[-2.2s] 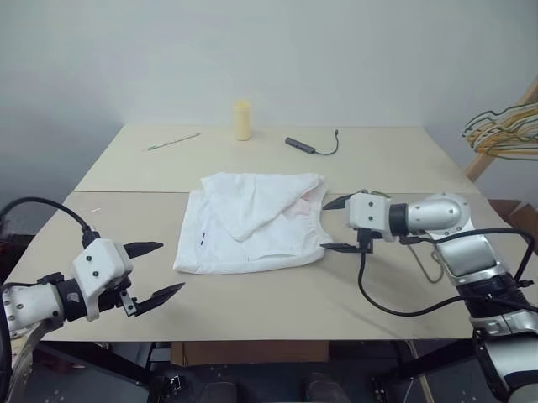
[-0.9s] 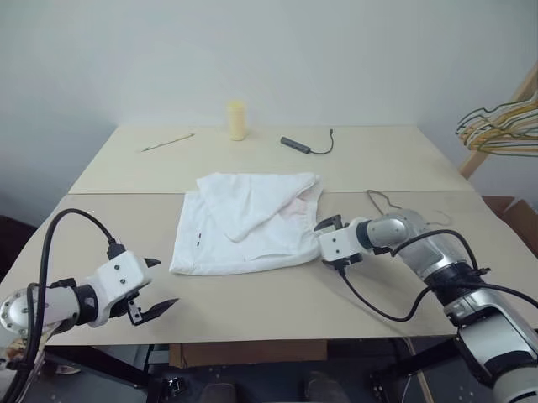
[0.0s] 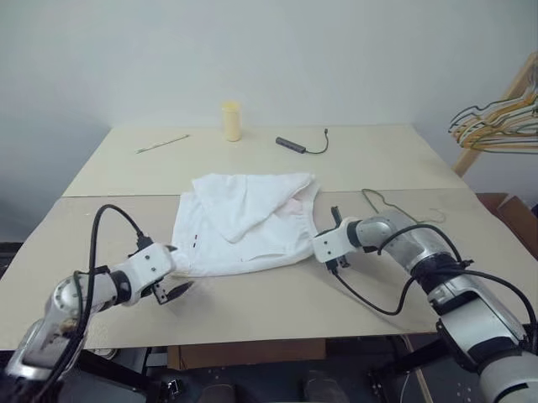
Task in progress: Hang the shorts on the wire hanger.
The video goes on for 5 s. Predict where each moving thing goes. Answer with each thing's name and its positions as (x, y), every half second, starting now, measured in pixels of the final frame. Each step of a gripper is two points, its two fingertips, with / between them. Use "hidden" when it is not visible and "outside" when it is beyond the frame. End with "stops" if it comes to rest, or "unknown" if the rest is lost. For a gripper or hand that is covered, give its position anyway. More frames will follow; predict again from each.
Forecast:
white shorts: (243, 225) (238, 225) (236, 226) (238, 227) (238, 155) (231, 110) (221, 228) (216, 251) (213, 261) (205, 267) (199, 273)
green wire hanger: (402, 224) (395, 222) (390, 221) (393, 222) (392, 220) (378, 216) (376, 218) (382, 219) (382, 219) (371, 216) (361, 213)
left gripper: (179, 249)/(195, 281) (184, 250)/(197, 274) (181, 261)/(188, 273) (182, 244)/(185, 249) (146, 127)/(149, 132) (113, 105)/(117, 108) (160, 299)/(162, 304) (162, 316)/(161, 342) (182, 282)/(185, 325) (218, 235)/(228, 282) (226, 238)/(235, 286)
right gripper: (310, 243)/(312, 238) (306, 242)/(308, 237) (305, 244)/(307, 239) (301, 235)/(302, 229) (304, 140)/(307, 135) (305, 94)/(308, 88) (295, 233)/(296, 228) (318, 268)/(310, 248) (337, 255)/(334, 228) (345, 220)/(360, 199) (348, 234)/(368, 216)

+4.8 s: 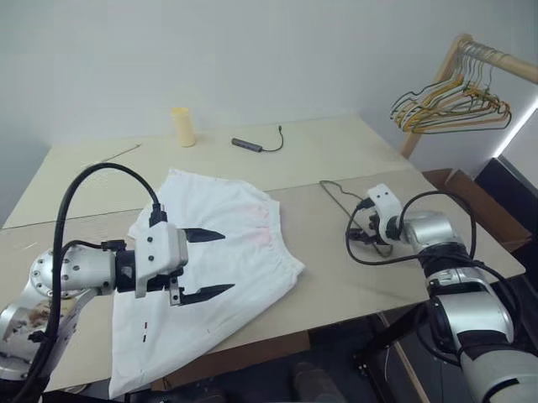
white shorts: (200, 273) (198, 273) (202, 270) (204, 266) (206, 262) (207, 261) (207, 261) (206, 264) stops
green wire hanger: (362, 213) (361, 213) (352, 206) (304, 168) (257, 130) (240, 126) (230, 129) (222, 118) (220, 110) (227, 106) (247, 106)
left gripper: (226, 237)/(235, 285) (227, 238)/(236, 286) (230, 225)/(239, 269) (231, 177)/(237, 204) (232, 129)/(235, 138) (227, 121)/(229, 126) (219, 122)/(221, 127) (199, 119)/(202, 124) (193, 123)/(197, 130) (200, 141)/(207, 150) (207, 184)/(223, 200)
right gripper: (348, 234)/(367, 213) (350, 234)/(368, 220) (349, 230)/(356, 224) (313, 210)/(318, 204) (277, 190)/(280, 185) (265, 194)/(273, 180) (257, 209)/(277, 179) (269, 226)/(275, 205) (269, 230)/(271, 215) (266, 220)/(268, 212) (277, 212)/(278, 208)

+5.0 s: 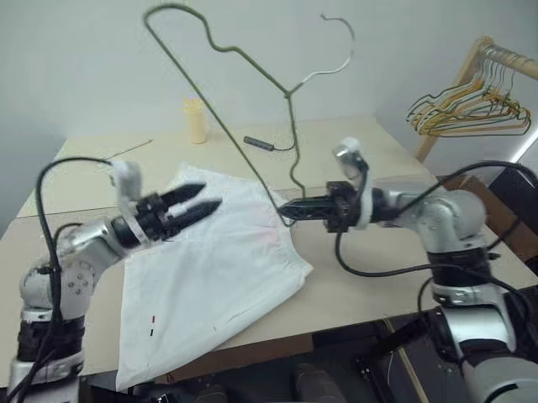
white shorts: (205, 265) (208, 263) (208, 263) (208, 263) (206, 263) (210, 262) (216, 258) (219, 256) (206, 266) (201, 277) (200, 279)
green wire hanger: (247, 106) (331, 220) (346, 241) (340, 241) (318, 234) (299, 221) (292, 209) (279, 193) (253, 196) (231, 207) (228, 208)
left gripper: (207, 184)/(223, 200) (212, 232)/(228, 263) (215, 240)/(228, 275) (214, 242)/(227, 276) (215, 241)/(228, 275) (216, 242)/(228, 277) (217, 238)/(231, 272) (211, 203)/(226, 241) (188, 134)/(200, 182) (195, 183)/(193, 217) (198, 201)/(203, 210)
right gripper: (277, 212)/(278, 208) (349, 269)/(351, 265) (367, 286)/(368, 283) (362, 286)/(364, 283) (349, 282)/(351, 279) (334, 266)/(335, 262) (326, 254)/(327, 251) (317, 240)/(319, 237) (300, 235)/(302, 231) (283, 236)/(285, 233) (284, 237)/(286, 233)

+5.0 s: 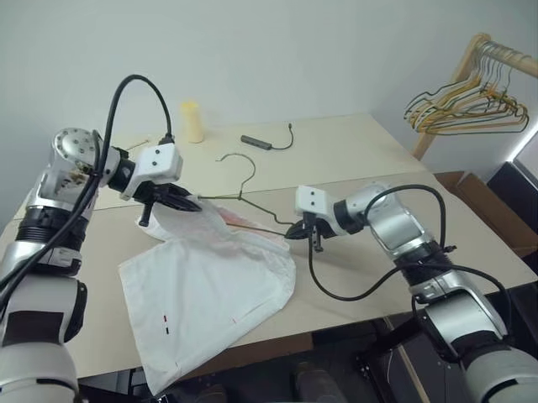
white shorts: (200, 279) (198, 278) (193, 280) (195, 278) (205, 274) (219, 273) (229, 261) (236, 247) (236, 249) (236, 250) (240, 246)
green wire hanger: (228, 208) (229, 204) (216, 192) (215, 190) (210, 190) (212, 199) (217, 199) (222, 189) (224, 192) (225, 193) (234, 186)
left gripper: (198, 201)/(203, 210) (199, 196)/(204, 204) (187, 189)/(193, 197) (184, 187)/(190, 196) (174, 187)/(182, 198) (174, 194)/(181, 204) (180, 192)/(185, 201) (188, 182)/(194, 191) (191, 185)/(198, 195) (192, 184)/(199, 197) (188, 166)/(198, 193)
right gripper: (284, 237)/(286, 233) (286, 233)/(289, 214) (298, 250)/(312, 226) (276, 261)/(288, 245) (288, 245)/(292, 240) (299, 229)/(302, 227) (292, 208)/(296, 203) (276, 199)/(282, 187) (271, 215)/(281, 190) (268, 214)/(282, 195) (276, 209)/(287, 199)

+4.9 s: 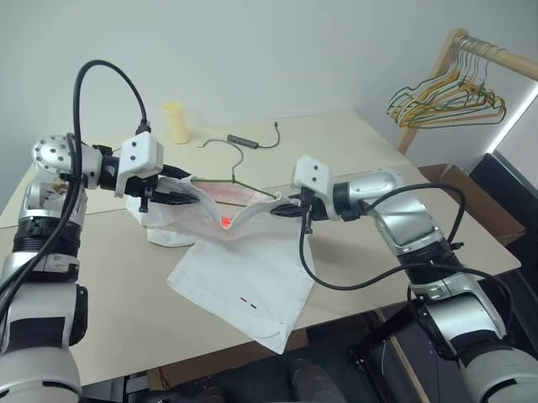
white shorts: (236, 249) (256, 235) (310, 232) (381, 198) (469, 185) (462, 198) (453, 201) (450, 203) (447, 205) (453, 214) (471, 232)
green wire hanger: (225, 191) (269, 165) (351, 174) (440, 165) (530, 137) hidden hidden hidden hidden hidden hidden
left gripper: (192, 175)/(200, 200) (173, 131)/(192, 166) (202, 122)/(217, 165) (211, 114)/(227, 159) (212, 113)/(228, 154) (213, 119)/(228, 161) (215, 121)/(230, 164) (216, 122)/(231, 165) (216, 123)/(231, 166) (208, 147)/(225, 185) (193, 196)/(214, 227)
right gripper: (269, 212)/(282, 201) (303, 197)/(308, 192) (358, 202)/(361, 198) (402, 186)/(405, 182) (492, 139)/(496, 134) outside outside outside outside (477, 98)/(495, 85) (379, 175)/(397, 159)

